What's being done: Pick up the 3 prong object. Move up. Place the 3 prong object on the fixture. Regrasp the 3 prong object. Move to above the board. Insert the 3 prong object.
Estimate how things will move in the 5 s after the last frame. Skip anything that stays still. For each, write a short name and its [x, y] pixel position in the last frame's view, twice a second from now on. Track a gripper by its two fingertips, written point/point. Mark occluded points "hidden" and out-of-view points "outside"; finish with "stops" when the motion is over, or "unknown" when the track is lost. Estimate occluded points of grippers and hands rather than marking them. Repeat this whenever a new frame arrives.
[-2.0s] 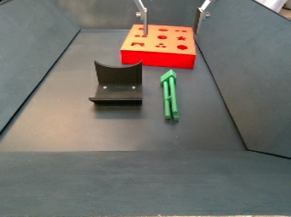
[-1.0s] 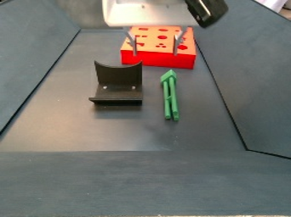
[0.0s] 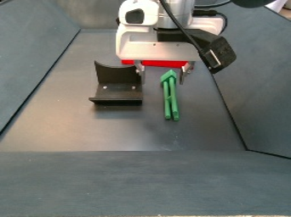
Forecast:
green three-prong object: [170, 94] [170, 94] [170, 94] [172, 95] [171, 94] [171, 93] [172, 81] [173, 70] [176, 53] [181, 31] [167, 29]
gripper: [145, 82]/[178, 83] [151, 86]/[182, 87] [156, 89]/[185, 90] [163, 89]/[177, 90] [162, 89]/[176, 89] [163, 87]/[176, 88] [163, 76]/[177, 77] [163, 65]/[178, 67] [164, 48]/[180, 49] [167, 28]/[184, 29] [155, 27]/[171, 28]

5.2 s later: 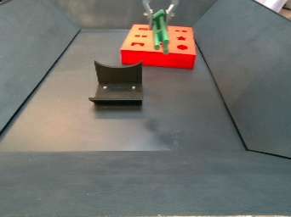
green three-prong object: [161, 30] [147, 32] [133, 28] [126, 27] [121, 26] [120, 28] [121, 43] [120, 65] [117, 67] stops
gripper: [149, 28]/[164, 29] [138, 30]/[153, 30] [126, 28]/[141, 29] [109, 17]/[126, 18] [111, 14]/[127, 14] [111, 12]/[128, 12] [112, 32]/[128, 32] [113, 53]/[127, 53] [101, 41]/[135, 42] [97, 12]/[134, 13] outside

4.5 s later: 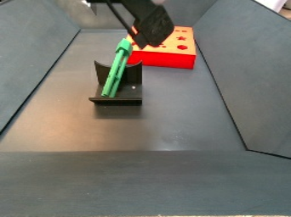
gripper: [97, 12]/[134, 13] outside outside outside outside outside outside stops

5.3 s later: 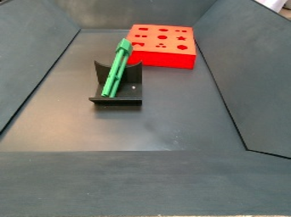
green three-prong object: [117, 67] [117, 67] [117, 67] [117, 67] [117, 67] [117, 66] [108, 46] [99, 26] [90, 5] hidden hidden
gripper: outside outside outside [101, 23]/[137, 21] [103, 47]/[136, 44] [110, 61]/[130, 60] [105, 47]/[120, 46] [94, 21]/[111, 21] outside outside outside

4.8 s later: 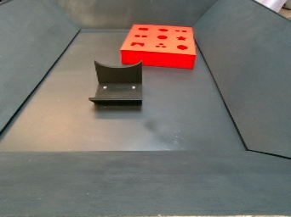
green three-prong object: hidden hidden hidden [164, 0] [162, 0] [161, 1] [164, 5] [166, 12] [166, 17] [162, 20] [161, 21]
gripper: outside outside outside outside outside outside outside outside [159, 6]/[170, 7] [158, 7]/[169, 9] [158, 9]/[168, 11]

